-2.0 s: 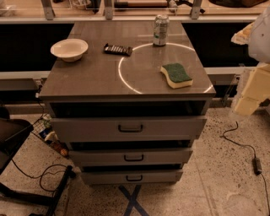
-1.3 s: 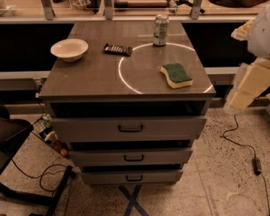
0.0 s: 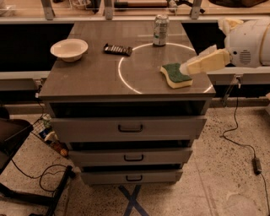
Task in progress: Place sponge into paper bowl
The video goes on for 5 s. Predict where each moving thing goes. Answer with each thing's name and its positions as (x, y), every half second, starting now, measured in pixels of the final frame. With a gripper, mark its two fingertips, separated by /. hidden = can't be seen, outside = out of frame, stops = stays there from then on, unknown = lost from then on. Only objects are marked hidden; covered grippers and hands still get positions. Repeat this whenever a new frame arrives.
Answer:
robot gripper: (182, 70)/(220, 22) (181, 68)/(219, 20) (179, 71)/(218, 29) (177, 77)/(216, 42) (173, 83)/(212, 51) (171, 85)/(209, 56) (170, 86)/(207, 59) (165, 86)/(198, 62) (164, 84)/(192, 64) (163, 82)/(182, 67) (164, 81)/(179, 69)

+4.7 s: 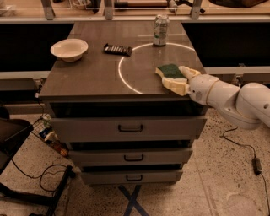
green and yellow sponge: (172, 75) (171, 75) (169, 66) (167, 53) (165, 39) (151, 20) (138, 12) (126, 11) (113, 14) (98, 18) (84, 23)
robot gripper: (164, 81)/(180, 68) (163, 81)/(178, 69) (162, 73)/(176, 59) (161, 60)/(174, 45) (160, 47)/(173, 30) (147, 29)/(157, 9) (134, 21)/(145, 1) (122, 20)/(133, 1) (111, 22)/(119, 2) (95, 25)/(102, 6) (82, 28)/(89, 11)

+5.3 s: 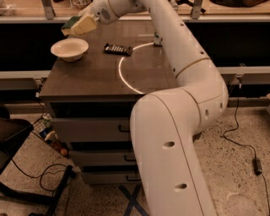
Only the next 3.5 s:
green and yellow sponge: (75, 26) (69, 31) (67, 36) (65, 41) (64, 43) (63, 46) (64, 47) (65, 48)
white paper bowl: (69, 50) (69, 50) (69, 50) (69, 50) (67, 50) (66, 50) (65, 50) (64, 51)
robot gripper: (73, 31)/(80, 14) (66, 36)/(73, 21) (65, 41)/(71, 26) (64, 45)/(70, 31) (62, 47)/(69, 34) (61, 49)/(67, 36) (59, 53)/(67, 38) (58, 56)/(67, 38)

